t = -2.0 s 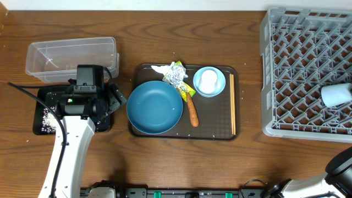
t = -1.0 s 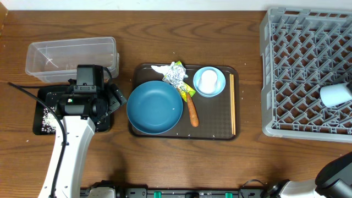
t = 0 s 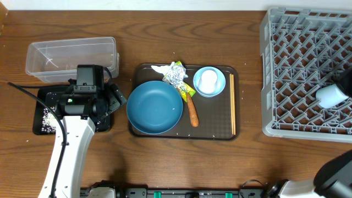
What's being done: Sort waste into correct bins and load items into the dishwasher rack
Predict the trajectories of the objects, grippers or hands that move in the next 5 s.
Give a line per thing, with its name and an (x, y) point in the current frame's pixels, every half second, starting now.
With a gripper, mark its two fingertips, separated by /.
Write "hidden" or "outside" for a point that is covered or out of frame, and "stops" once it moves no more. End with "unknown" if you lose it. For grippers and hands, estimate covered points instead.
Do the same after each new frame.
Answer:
pale pink cup: (208, 81) (208, 81) (208, 81) (208, 81) (208, 81) (219, 66) (350, 57) (350, 70) (350, 84) (350, 92) (350, 92)
robot's right gripper: (338, 76)/(338, 76) (244, 52)/(262, 56) (193, 69)/(216, 65) (197, 77)/(220, 74) (201, 79)/(215, 77) (217, 56)/(233, 56) outside outside outside (289, 34)/(307, 42) (201, 67)/(214, 65)

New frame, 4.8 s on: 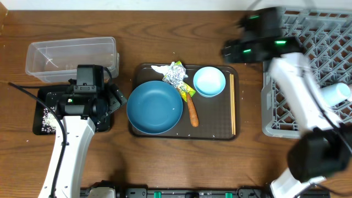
small light blue bowl: (209, 81) (209, 81) (209, 81) (211, 68) (282, 29) (313, 26) (324, 35) (331, 39) (327, 38) (333, 43) (337, 51)
robot's right gripper: (219, 53)/(236, 53) (190, 78)/(202, 75) (192, 86)/(198, 84) (197, 74)/(197, 74) (278, 12)/(278, 12) (321, 17)/(321, 17) (338, 29)/(338, 29) (336, 29)/(336, 29) (330, 34)/(330, 34) (335, 51)/(335, 52) outside

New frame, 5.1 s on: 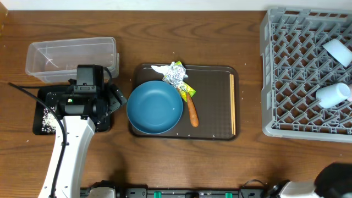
robot's left gripper: (94, 113)/(118, 97) (94, 113)/(118, 97) (94, 113)/(118, 97) (94, 113)/(118, 97) (110, 113)/(130, 94) (163, 105)/(188, 99) (166, 96)/(193, 94) (188, 110)/(215, 112) (192, 114)/(217, 117) (189, 112)/(214, 115) (192, 114)/(217, 117)
robot's right gripper: outside (259, 27)/(284, 36) (207, 56)/(235, 55) (239, 51)/(268, 53) (262, 47)/(291, 53) stops

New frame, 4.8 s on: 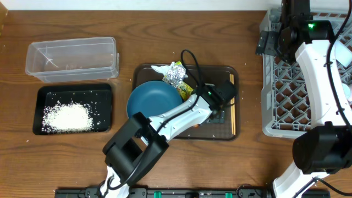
carrot: (193, 110) (194, 110) (195, 111) hidden hidden hidden (95, 79) (81, 92) (76, 102) (84, 103) (89, 104)
robot's left gripper: (191, 113)/(216, 116) (191, 113)/(216, 115) (192, 116)/(216, 117) (198, 116)/(211, 117) (199, 115)/(206, 115) (195, 104)/(202, 103) (122, 82)/(128, 78) (74, 103)/(77, 97) (80, 116)/(84, 105) (85, 111)/(89, 101) (106, 94)/(124, 80)

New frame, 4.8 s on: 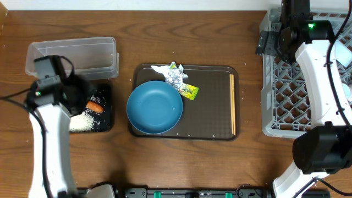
wooden chopstick: (232, 105) (232, 105) (232, 105) (232, 105) (232, 105) (231, 105) (230, 105) (227, 105) (220, 105) stops
wooden chopstick: (234, 105) (234, 105) (234, 105) (234, 105) (234, 105) (233, 105) (232, 105) (230, 105) (223, 106) (221, 108) (221, 108)
robot's left gripper: (86, 98)/(97, 83) (132, 96)/(154, 86) (125, 102)/(149, 90) (92, 108)/(114, 91) (82, 114)/(102, 94) stops
robot's right gripper: (262, 48)/(291, 54) (261, 48)/(291, 54) (260, 48)/(289, 53) (258, 46)/(287, 52) (212, 56)/(237, 58) (206, 95)/(230, 94) (210, 97)/(234, 97) (214, 96)/(227, 96) (219, 97)/(221, 97) (215, 94)/(226, 95) (210, 91)/(220, 91)

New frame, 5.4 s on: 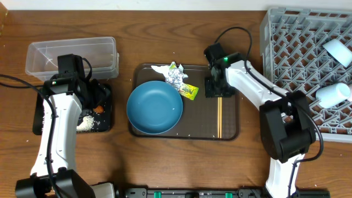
wooden chopstick: (218, 107) (218, 107) (218, 107) (218, 107) (218, 107) (219, 106) (239, 88) (286, 54) (282, 55) (276, 58) (276, 58)
wooden chopstick: (221, 108) (221, 108) (221, 108) (222, 108) (225, 108) (230, 109) stops
robot's right gripper: (209, 95)/(220, 95) (209, 94)/(220, 94) (209, 93)/(219, 93) (209, 94)/(220, 94) (209, 96)/(220, 96) (216, 97)/(216, 97) (242, 63)/(242, 63) (291, 40)/(291, 40) (277, 41)/(299, 43) (264, 49)/(290, 52) (220, 76)/(245, 78)

